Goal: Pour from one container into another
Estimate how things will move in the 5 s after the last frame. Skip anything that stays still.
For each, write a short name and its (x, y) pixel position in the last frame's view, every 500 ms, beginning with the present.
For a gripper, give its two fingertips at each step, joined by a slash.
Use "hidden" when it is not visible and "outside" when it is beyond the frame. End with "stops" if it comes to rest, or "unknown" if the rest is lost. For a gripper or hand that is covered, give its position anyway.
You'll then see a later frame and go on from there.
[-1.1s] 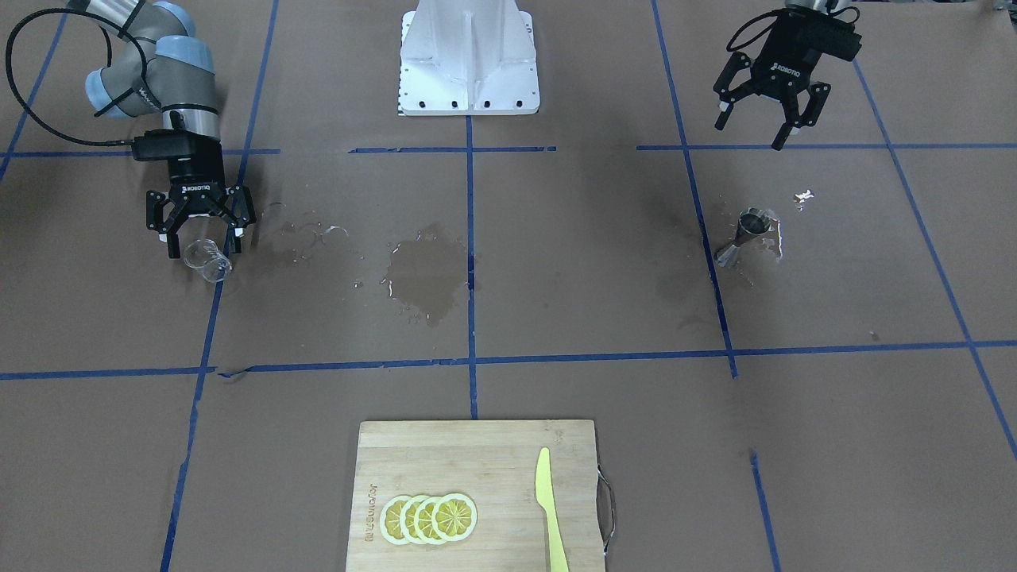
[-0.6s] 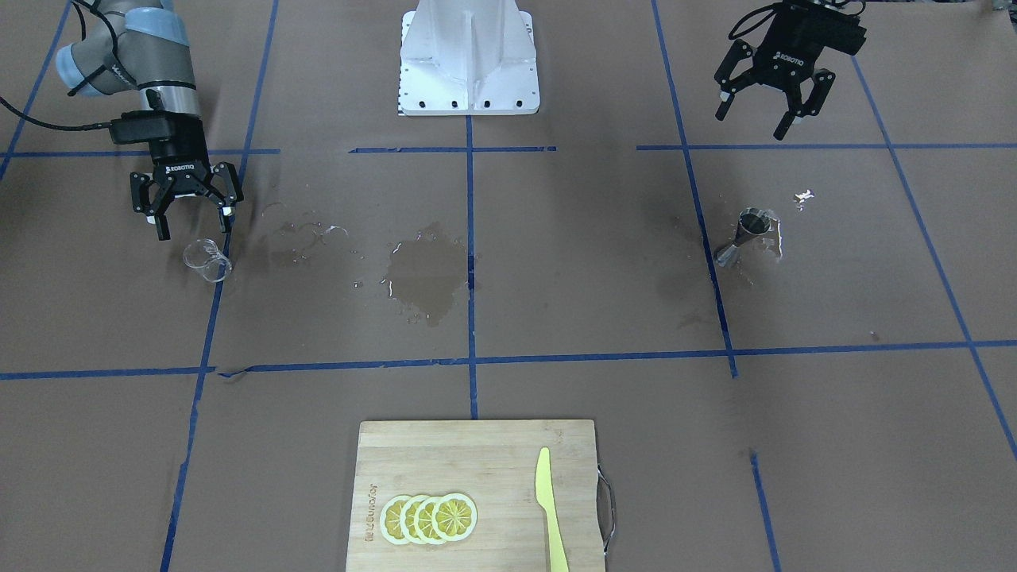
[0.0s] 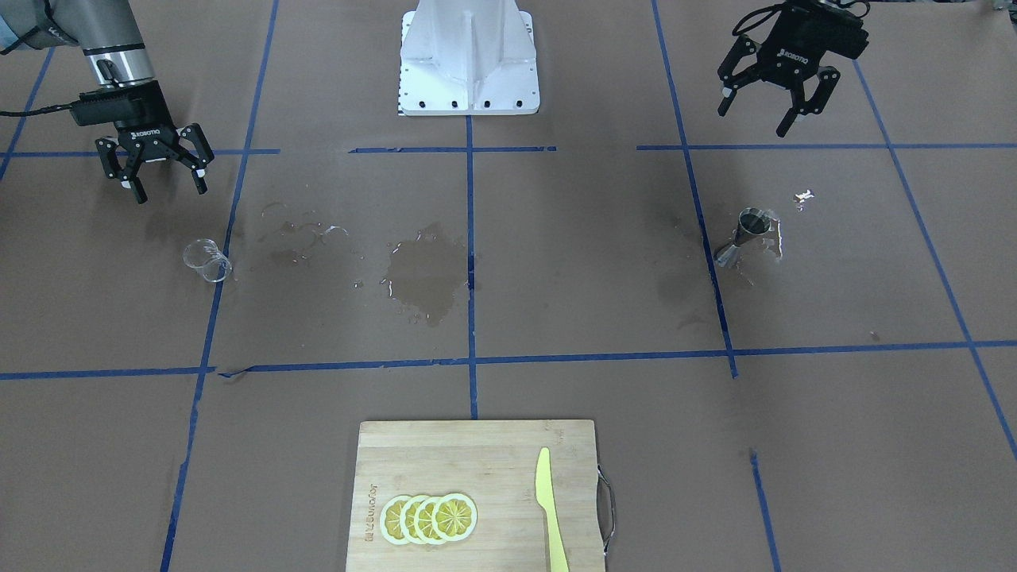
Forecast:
robot's left gripper: (776, 136)/(722, 116) (814, 145)/(756, 124) (857, 162)/(790, 142) (908, 193)/(829, 173) outside/(948, 213) outside outside outside outside stops
robot's right gripper: (203, 194)/(148, 203) (206, 161)/(149, 166) (161, 147)/(97, 152) (70, 153)/outside outside outside outside outside outside outside outside

